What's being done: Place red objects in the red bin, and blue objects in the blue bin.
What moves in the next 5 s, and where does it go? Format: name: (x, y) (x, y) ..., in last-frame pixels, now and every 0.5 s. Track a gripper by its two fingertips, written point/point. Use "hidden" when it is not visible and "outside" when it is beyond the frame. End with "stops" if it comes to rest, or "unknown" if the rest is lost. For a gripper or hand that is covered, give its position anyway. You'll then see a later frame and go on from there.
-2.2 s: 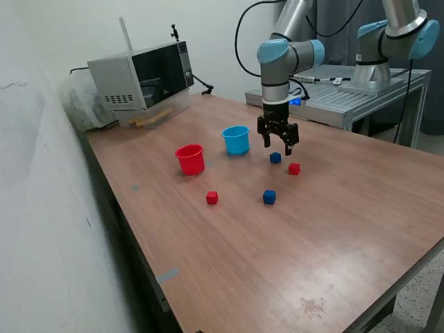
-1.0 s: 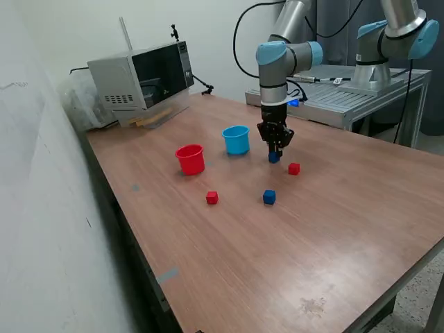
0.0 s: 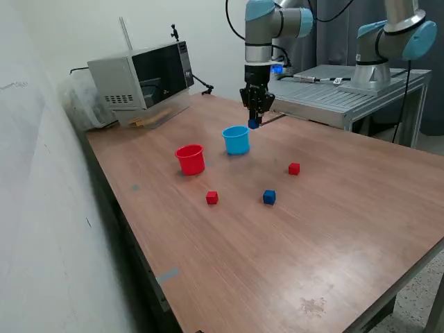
blue cube: (254, 123) (249, 122) (244, 120) (241, 119) hidden hidden hidden hidden hidden hidden hidden
gripper: (256, 123)/(256, 123) (245, 118)/(245, 118) (244, 118)/(244, 118) (242, 117)/(242, 117) (240, 116)/(240, 116) (232, 108)/(245, 115) (242, 95)/(259, 101) (283, 74)/(312, 77) (302, 78)/(339, 80) (291, 116)/(330, 119) (274, 157)/(310, 163)

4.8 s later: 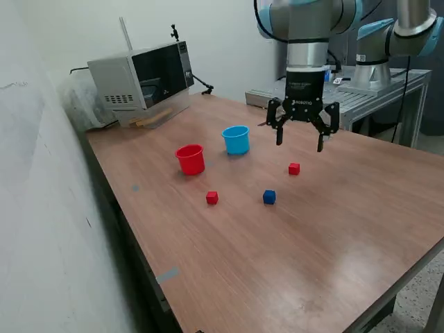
blue cube: (269, 197) (269, 197) (269, 197) (269, 197) (269, 197) (269, 197) (269, 197) (269, 197) (267, 194) (263, 188) (265, 150)
gripper: (281, 144)/(319, 149) (260, 166)/(292, 174) (257, 172)/(287, 180) (266, 176)/(298, 184) (267, 180)/(299, 188) (265, 183)/(297, 191) (262, 186)/(294, 195) (257, 189)/(288, 197) (265, 196)/(265, 196) (263, 194)/(263, 194) (264, 160)/(264, 160)

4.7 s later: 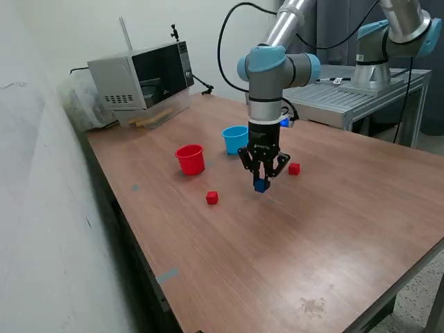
blue cube: (261, 185) (267, 126) (266, 74) (246, 76) (235, 95) (231, 109) (230, 121) (232, 134) hidden hidden hidden
gripper: (262, 186)/(262, 186) (270, 132)/(270, 132) (267, 73)/(267, 73) (242, 69)/(242, 69) (235, 98)/(235, 98) (232, 113)/(232, 113) (229, 115)/(229, 115) (223, 109)/(237, 116) (225, 106)/(239, 113) (251, 85)/(270, 91) (293, 82)/(321, 85)

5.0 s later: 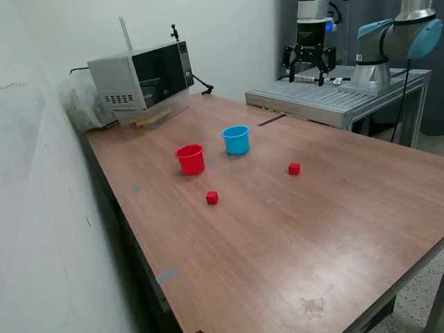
red cube: (294, 169) (294, 169) (294, 169) (294, 169) (294, 169) (294, 169) (294, 169) (295, 169) (297, 169) (296, 157) (293, 138)
gripper: (293, 82)/(321, 85) (305, 102)/(336, 104) (285, 132)/(316, 135) (282, 153)/(313, 156) (281, 158)/(310, 161) (281, 159)/(309, 162) (283, 160)/(311, 163) (293, 163)/(304, 165) (299, 166)/(299, 166) (298, 163)/(298, 163) (294, 137)/(294, 137)

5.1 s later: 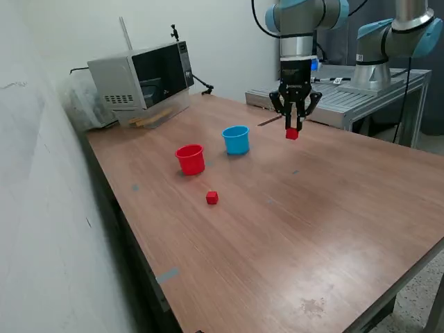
red cube: (292, 134) (273, 114) (244, 107) (207, 119) (187, 126) (184, 128) (187, 129) (189, 130) hidden hidden hidden
gripper: (294, 130)/(294, 130) (285, 106)/(285, 106) (247, 100)/(247, 100) (208, 117)/(208, 117) (188, 123)/(188, 123) (184, 123)/(184, 123) (189, 126)/(189, 126) (192, 127)/(192, 127) (187, 120)/(200, 129) (193, 107)/(209, 114) (217, 67)/(240, 71)

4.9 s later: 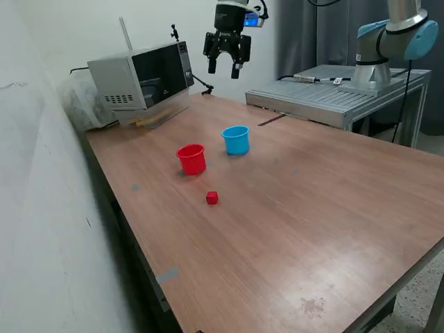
gripper: (212, 74)/(234, 79) (234, 56)/(262, 59) (254, 73)/(285, 76) (256, 123)/(282, 132) (239, 157)/(257, 171) (212, 161)/(216, 176) (208, 170)/(210, 186) (212, 176)/(214, 192) (213, 177)/(216, 194) (213, 178)/(216, 194) (214, 183)/(217, 200)

